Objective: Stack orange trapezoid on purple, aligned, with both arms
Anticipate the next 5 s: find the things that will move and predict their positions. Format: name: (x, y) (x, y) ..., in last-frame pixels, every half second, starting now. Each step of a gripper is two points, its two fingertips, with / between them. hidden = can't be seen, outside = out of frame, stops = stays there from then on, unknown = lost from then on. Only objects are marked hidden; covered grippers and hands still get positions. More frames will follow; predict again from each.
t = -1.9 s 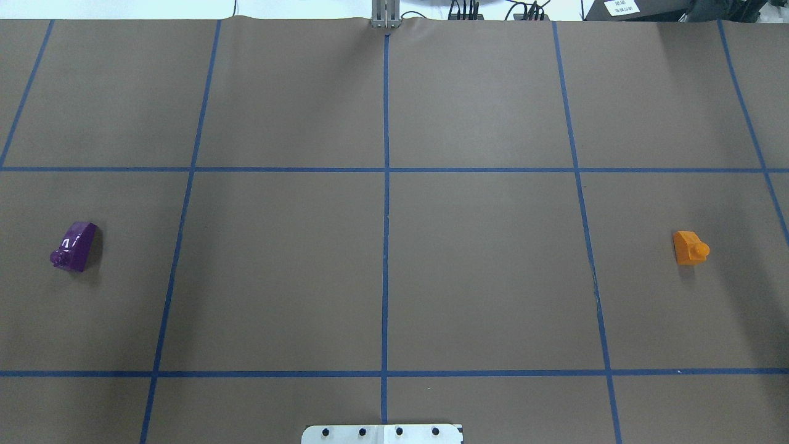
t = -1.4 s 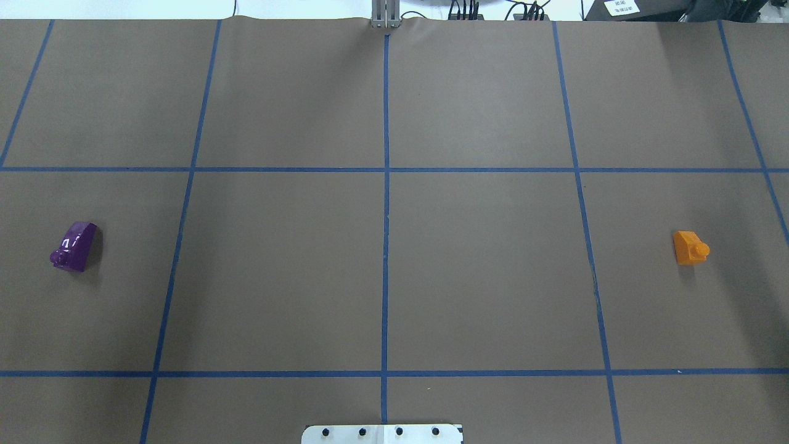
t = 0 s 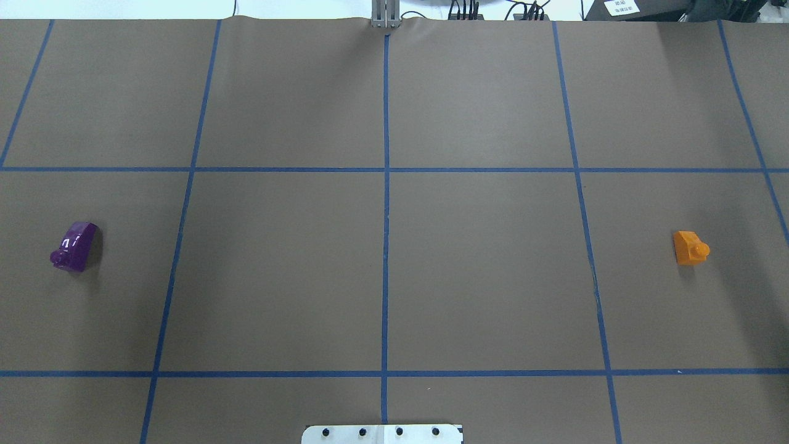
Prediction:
purple trapezoid block: (75, 247) (75, 247) (75, 247) (75, 247) (76, 247) (107, 231) (195, 212) (309, 238) (347, 251) (381, 262) (383, 262)
robot's left gripper: outside outside/(17, 202) (34, 237)/(79, 241) (50, 252)/(94, 256) (65, 253)/(83, 255) (89, 241)/(106, 243) (188, 216)/(207, 216) (325, 253)/(344, 253) (369, 268)/(387, 268) (375, 269)/(392, 268) (380, 268)/(397, 268)

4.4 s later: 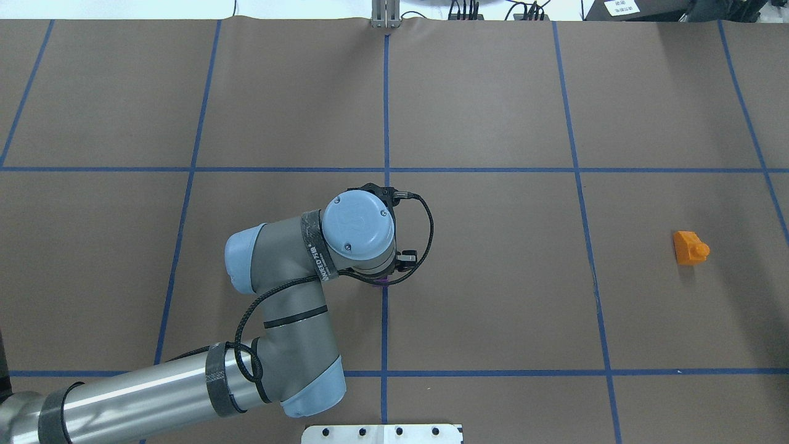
robot's left gripper: (374, 269)/(391, 269) (380, 268)/(398, 268) (380, 267)/(397, 268) (378, 268)/(397, 268) (369, 260)/(413, 260) (293, 223)/(344, 232) (112, 163)/(159, 186) (9, 136)/(52, 163) stops
robot's right gripper: outside outside outside outside outside outside (783, 198)/outside (713, 221)/(760, 221) (686, 234)/(728, 235) (679, 241)/(711, 240) (673, 246)/(703, 245)

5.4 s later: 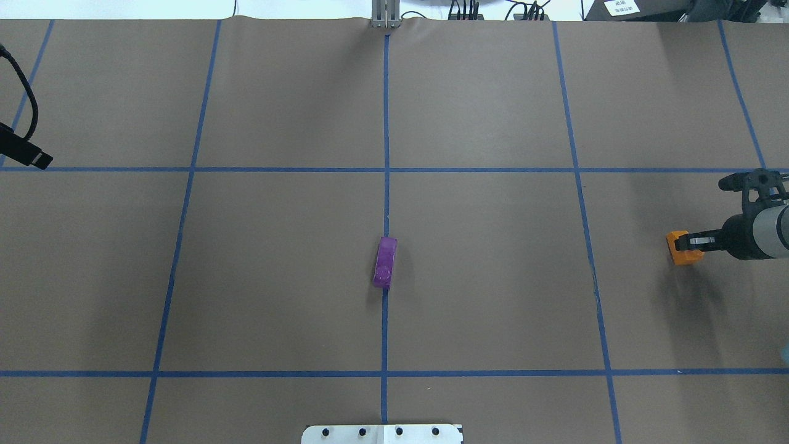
orange trapezoid block: (684, 248) (621, 221) (559, 195) (486, 211) (412, 241) (383, 252) (383, 261) (384, 262) (384, 263) (383, 267) (385, 271)
robot's left gripper: (4, 136)/(47, 163) outside/(38, 168) outside outside outside stops
robot's right gripper: (673, 246)/(689, 245) (638, 224)/(653, 222) (552, 185)/(569, 185) (458, 204)/(477, 205) (393, 238)/(412, 240) (375, 245)/(393, 250) (375, 255)/(393, 260) (376, 256)/(394, 261) (376, 257)/(394, 261) (375, 261)/(393, 264) (377, 265)/(394, 268)

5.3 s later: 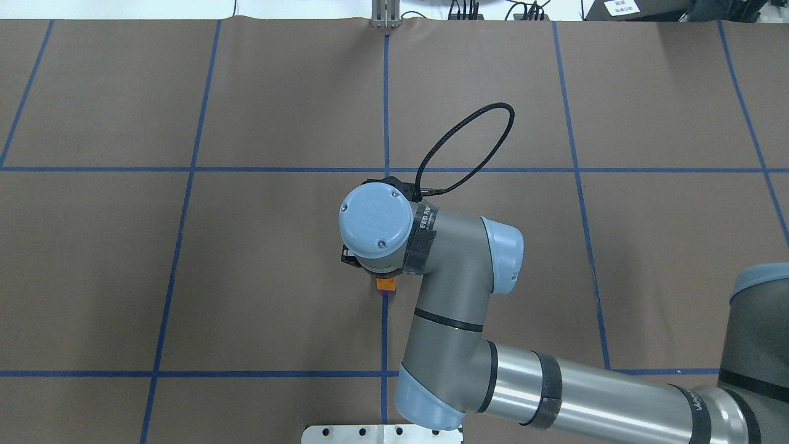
robot's right gripper: (376, 268)/(394, 270) (376, 270)/(394, 271) (374, 272)/(392, 273) (361, 274)/(404, 275) (360, 256)/(411, 258) (429, 187)/(483, 190) (581, 134)/(636, 128) (767, 152)/outside outside outside outside

